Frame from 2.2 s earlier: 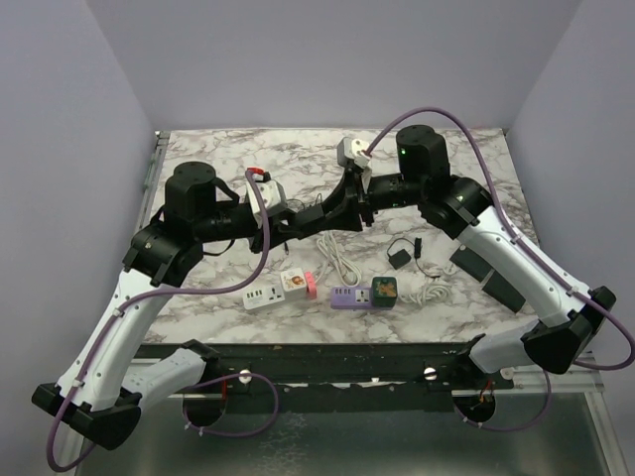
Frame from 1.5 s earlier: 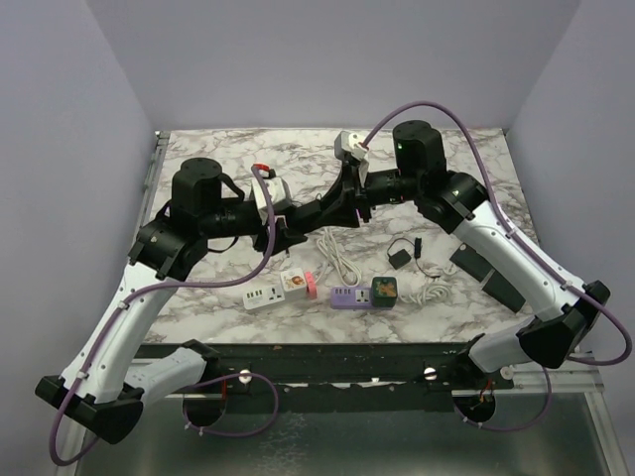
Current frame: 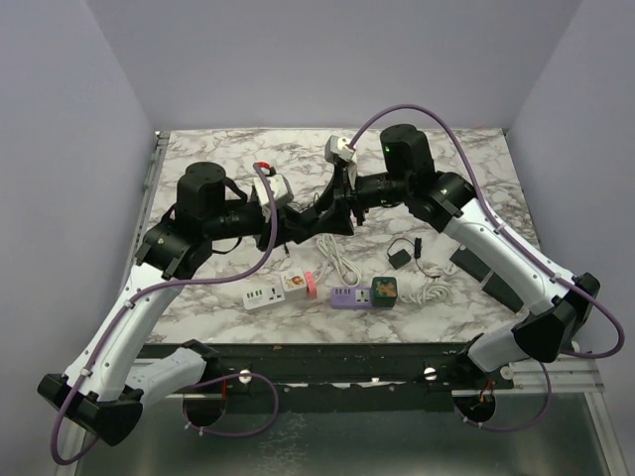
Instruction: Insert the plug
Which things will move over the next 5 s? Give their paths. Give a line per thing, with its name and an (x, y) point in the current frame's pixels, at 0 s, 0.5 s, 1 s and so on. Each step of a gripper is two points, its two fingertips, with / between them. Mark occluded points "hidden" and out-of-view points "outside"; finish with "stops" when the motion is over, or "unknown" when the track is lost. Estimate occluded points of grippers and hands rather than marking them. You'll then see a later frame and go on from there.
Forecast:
white power strip with pink end: (280, 292) (280, 292) (280, 292) (280, 292) (278, 291) (286, 268) (292, 257) stops
black adapter with long cord: (306, 218) (228, 175) (150, 132) (170, 156) hidden hidden hidden hidden (266, 243) (277, 249) (277, 250)
robot's left gripper: (303, 218)/(307, 229) (262, 182)/(272, 190) (145, 128)/(160, 131) (160, 160)/(174, 164) (187, 181)/(199, 186) (201, 188)/(212, 194) (224, 208)/(234, 215) (243, 216)/(251, 222) (263, 236)/(270, 241) (272, 242)/(279, 248) (270, 245)/(278, 250)
robot's right gripper: (311, 229)/(312, 210) (319, 220)/(329, 182) (293, 259)/(300, 226) (293, 290)/(297, 256) (289, 292)/(291, 261) (289, 272)/(298, 252) (292, 258)/(317, 241) (301, 224)/(332, 210) (298, 241)/(326, 230) (297, 242)/(325, 233) (300, 246)/(327, 239)

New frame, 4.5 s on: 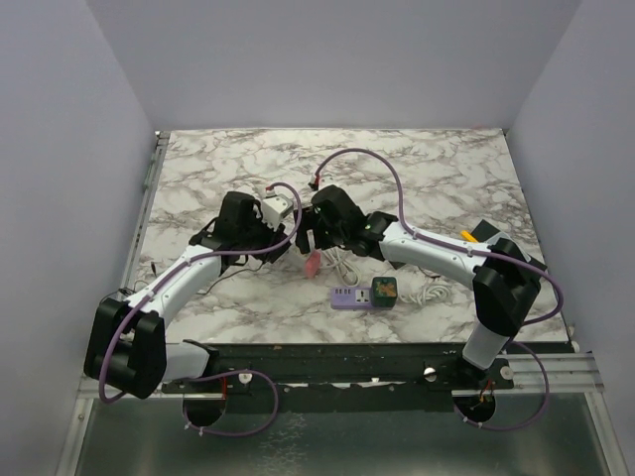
robot's right gripper: (297, 242)/(325, 233) (300, 246)/(327, 239) (302, 245)/(329, 238) (302, 247)/(328, 241) (305, 245)/(331, 239) (309, 240)/(335, 236) (306, 226)/(319, 224) (290, 236)/(300, 234) (283, 231)/(292, 229) (286, 235)/(289, 234) (288, 234)/(288, 234)

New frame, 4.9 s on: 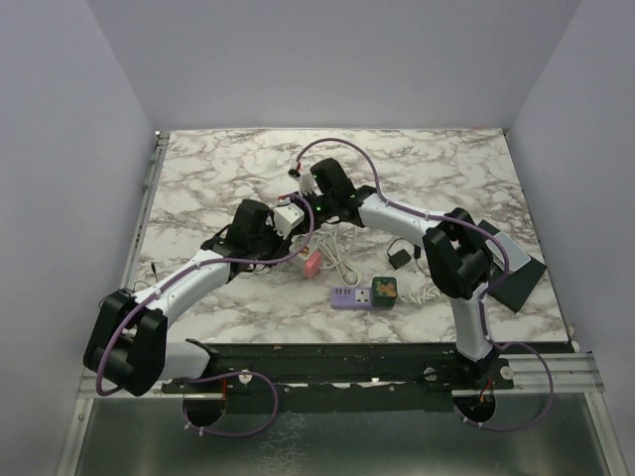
white power strip with pink end: (294, 253) (294, 253) (294, 253) (293, 254) (293, 255) (293, 255) (293, 255) (293, 255) (293, 255) (291, 251) (280, 231)
black adapter with long cord: (277, 252) (278, 254) (278, 255) (279, 258) (280, 259) (280, 259) (280, 259) (280, 259) (280, 259) (277, 255) (266, 233)
robot's left gripper: (276, 246)/(283, 253) (277, 247)/(284, 253) (277, 247)/(284, 253) (273, 245)/(288, 258) (276, 243)/(282, 248) (281, 247)/(285, 250) (284, 243)/(286, 244) (282, 235)/(286, 238) (244, 168)/(274, 186) (220, 162)/(253, 175) (216, 166)/(249, 178)
robot's right gripper: (287, 234)/(287, 234) (290, 235)/(290, 235) (292, 236)/(292, 236) (306, 249)/(306, 249) (308, 249)/(308, 249) (307, 247)/(307, 247) (307, 246)/(307, 246) (309, 228)/(326, 223) (304, 247)/(328, 232) (296, 263)/(318, 240) (296, 254)/(309, 240)

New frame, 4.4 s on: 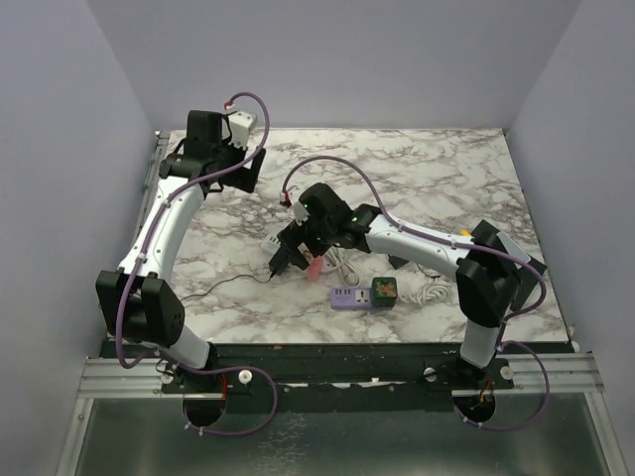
white power strip with pink end: (293, 255) (282, 235) (272, 215) stops
black adapter with long cord: (280, 259) (268, 237) (256, 215) stops
small black adapter with short cord: (399, 259) (399, 259) (399, 259) (399, 259) (399, 259) (399, 259) (396, 255) (391, 250) (387, 245) (381, 240) (375, 236)
robot's right gripper: (293, 260)/(316, 238) (300, 259)/(313, 244) (275, 219)/(291, 207) (300, 209)/(331, 194) (380, 243)/(415, 244) (381, 262)/(414, 267) (377, 255)/(406, 259) (380, 251)/(409, 254) (378, 244)/(402, 246) (371, 241)/(398, 241) (373, 237)/(388, 237)

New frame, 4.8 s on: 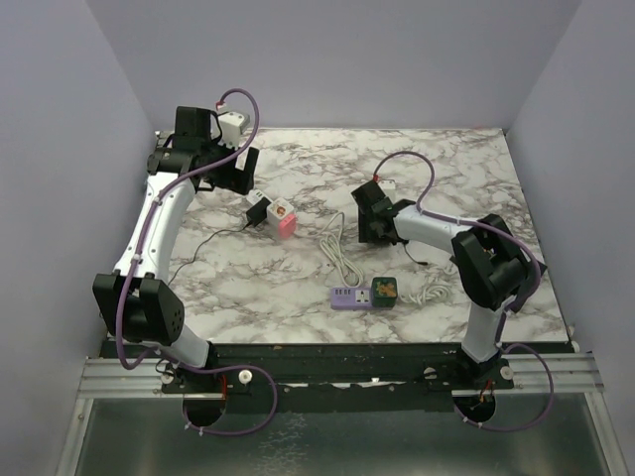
small black adapter with short cord: (377, 236) (369, 236) (362, 236) (354, 236) (346, 236) (338, 236) (331, 235) (323, 235) (315, 235) (308, 235) (300, 235)
robot's left gripper: (219, 173)/(252, 185) (221, 172)/(253, 185) (228, 167)/(259, 184) (235, 171)/(260, 205) (252, 193)/(267, 239) (275, 215)/(279, 263) (288, 229)/(287, 251) (286, 235)/(287, 245) (296, 223)/(299, 231) (301, 229)/(303, 236) (300, 220)/(306, 240)
robot's right gripper: (370, 237)/(392, 237) (377, 237)/(393, 236) (359, 190)/(377, 188) (315, 214)/(326, 206) (299, 239)/(305, 232) (284, 236)/(289, 230) (283, 243)/(288, 239) (291, 246)/(302, 234) (315, 251)/(320, 226) (306, 240)/(307, 224) (304, 238)/(304, 236)

